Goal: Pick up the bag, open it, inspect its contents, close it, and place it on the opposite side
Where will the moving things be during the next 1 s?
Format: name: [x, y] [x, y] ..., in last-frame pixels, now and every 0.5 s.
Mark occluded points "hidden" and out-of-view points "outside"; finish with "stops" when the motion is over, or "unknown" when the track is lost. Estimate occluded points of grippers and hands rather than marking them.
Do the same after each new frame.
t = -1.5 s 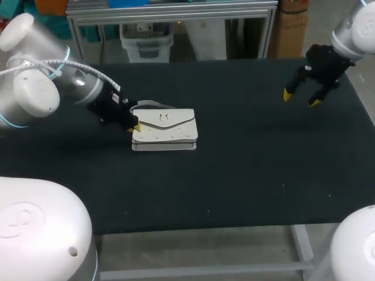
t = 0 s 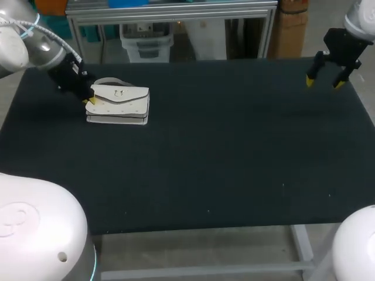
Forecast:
white handbag: [118, 103] [91, 92] [76, 88]
robot's left gripper: [91, 100] [65, 92] [47, 87]
robot's right gripper: [323, 84] [335, 77] [340, 75]

